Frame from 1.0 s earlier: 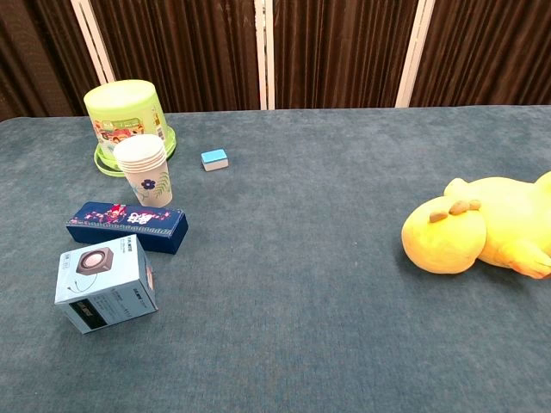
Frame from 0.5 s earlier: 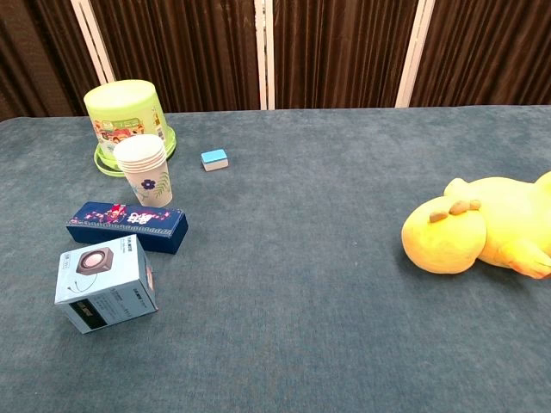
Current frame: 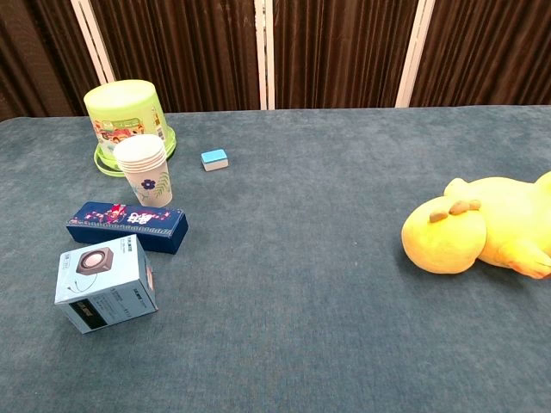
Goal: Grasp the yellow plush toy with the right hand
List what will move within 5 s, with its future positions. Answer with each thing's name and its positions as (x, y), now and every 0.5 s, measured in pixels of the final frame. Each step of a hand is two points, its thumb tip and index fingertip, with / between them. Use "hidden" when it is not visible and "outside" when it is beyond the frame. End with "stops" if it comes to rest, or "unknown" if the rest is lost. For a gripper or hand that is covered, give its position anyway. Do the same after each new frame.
yellow plush toy: (487, 225) (487, 225) (487, 225) (487, 225) (487, 226) (499, 218) (495, 222) (482, 230) (486, 228) (486, 221) (486, 229)
right robot hand: outside outside (549, 165)/(498, 127) (516, 197)/(459, 157) (495, 219)/(439, 184) (517, 210)/(461, 177) (521, 217)/(463, 183) (498, 228)/(440, 191) (477, 220)/(418, 184) (507, 213)/(447, 181) (509, 223)/(449, 192)

